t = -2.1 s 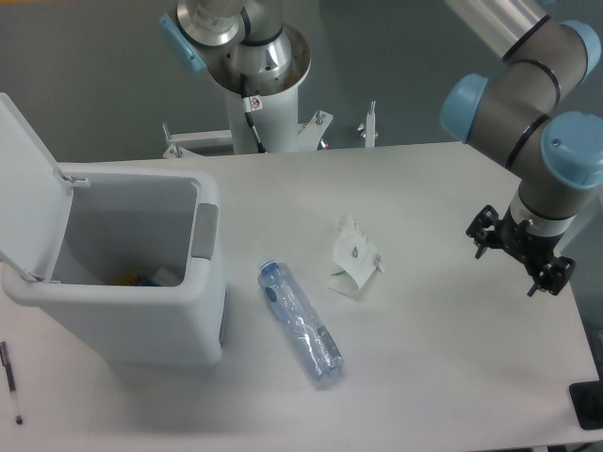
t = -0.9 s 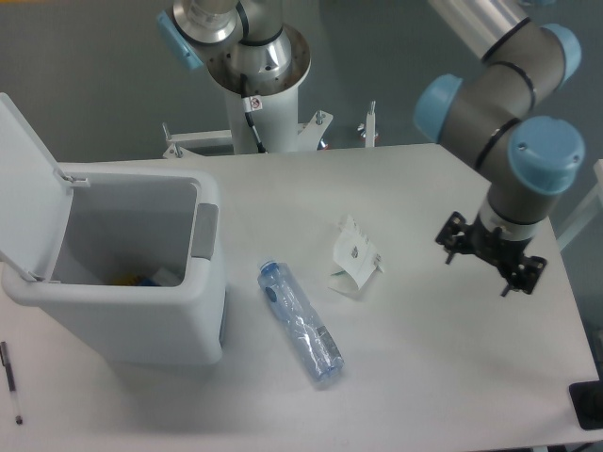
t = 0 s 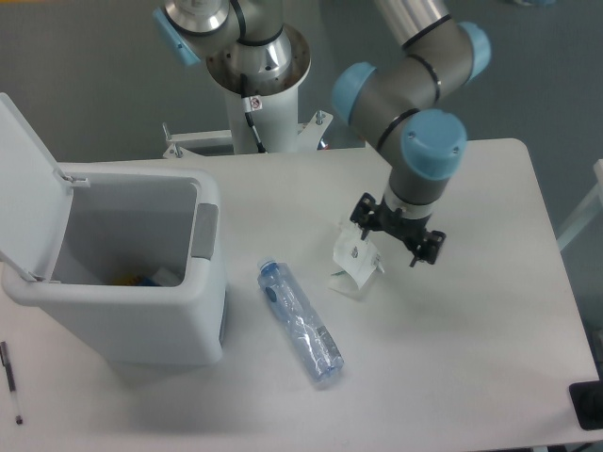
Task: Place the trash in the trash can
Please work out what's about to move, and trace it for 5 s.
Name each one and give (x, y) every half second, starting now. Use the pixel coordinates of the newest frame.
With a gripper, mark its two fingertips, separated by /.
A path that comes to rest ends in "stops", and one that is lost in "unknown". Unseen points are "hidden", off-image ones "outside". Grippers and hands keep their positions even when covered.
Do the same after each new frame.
crumpled white wrapper: (355, 257) (355, 257) (355, 257) (355, 257) (355, 257) (361, 263) (355, 276) (350, 285) (349, 289) (367, 306) (356, 304)
gripper: (410, 258)/(365, 233) (384, 248)/(342, 224) (365, 252)/(324, 228) (367, 254)/(326, 233) (357, 254)/(337, 245) (349, 250)/(349, 250) (354, 259)/(354, 259) (361, 264)/(361, 264) (365, 271)/(365, 271) (382, 286)/(382, 286) (368, 284)/(368, 284)

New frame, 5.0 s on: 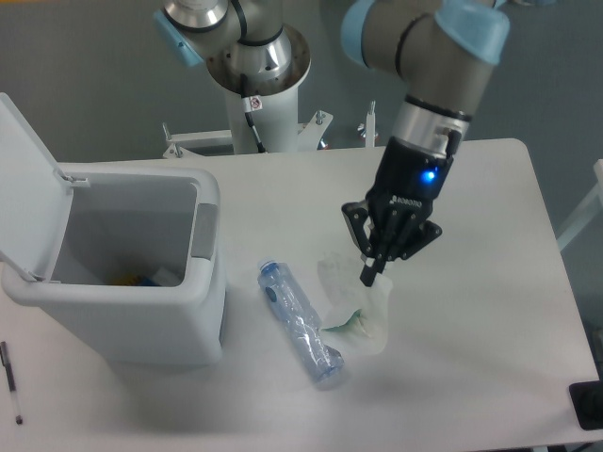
crumpled white wrapper: (356, 304) (335, 293) (256, 256) (186, 231) (152, 237) (154, 270) (154, 278) stops
gripper: (368, 284)/(368, 284) (349, 270)/(349, 270) (280, 227)/(280, 227) (211, 195)/(210, 195) (157, 200)/(140, 192) (188, 207)/(117, 173) (293, 239)/(220, 213) (379, 289)/(313, 286) (396, 326)/(340, 336) (381, 356)/(327, 369) (365, 361)/(311, 374)

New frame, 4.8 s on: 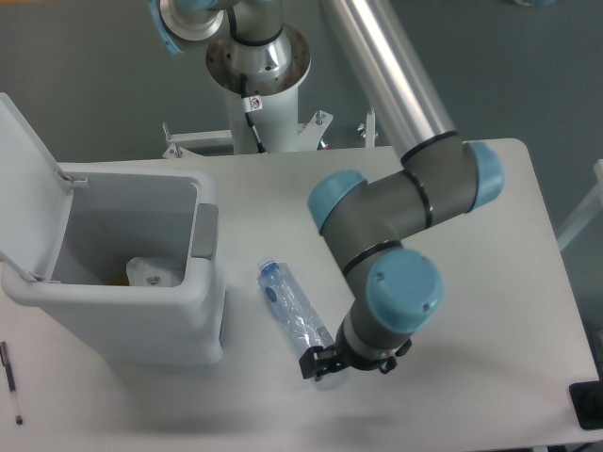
clear plastic bottle: (301, 323) (301, 323) (301, 323) hidden hidden hidden hidden (325, 334) (347, 329) (367, 319) (359, 296)
gripper: (373, 360)/(319, 373) (358, 356)/(305, 368) (352, 351)/(303, 363) (348, 352)/(302, 365) (345, 356)/(308, 368) (342, 358)/(311, 368) (350, 372)/(318, 383) (369, 381)/(336, 394) (407, 376)/(372, 390) (447, 347)/(412, 356) (458, 321)/(420, 323)

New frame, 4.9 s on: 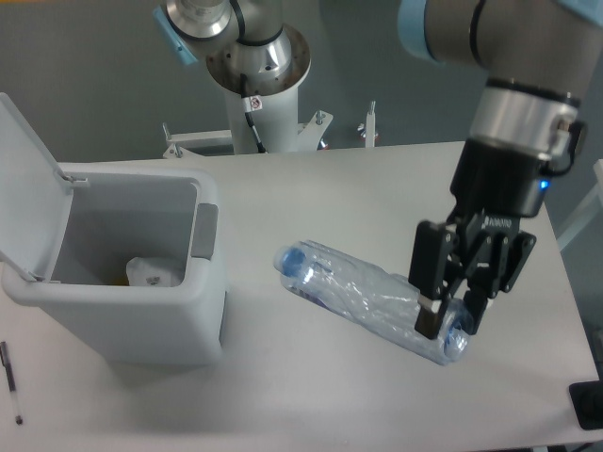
clear plastic bottle: (373, 301) (310, 277) (233, 275) (166, 275) (159, 272) (156, 275) (153, 277) stops
gripper: (465, 329)/(428, 332) (392, 309)/(346, 305) (301, 311)/(249, 302) (214, 309)/(157, 293) (189, 314)/(137, 294) (200, 309)/(120, 275) (263, 303)/(181, 271) (354, 290)/(271, 260) (481, 280)/(404, 261) (535, 293)/(465, 280) (520, 280)/(457, 260)

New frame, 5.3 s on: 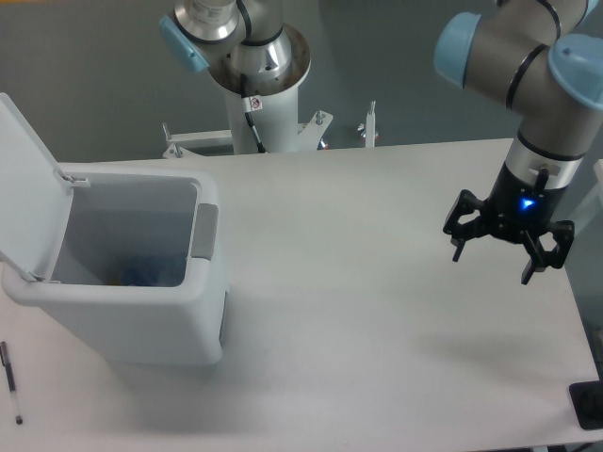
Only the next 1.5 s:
gripper: (520, 279)/(457, 258) (523, 262)/(468, 232) (522, 254)/(472, 221) (521, 252)/(471, 219)

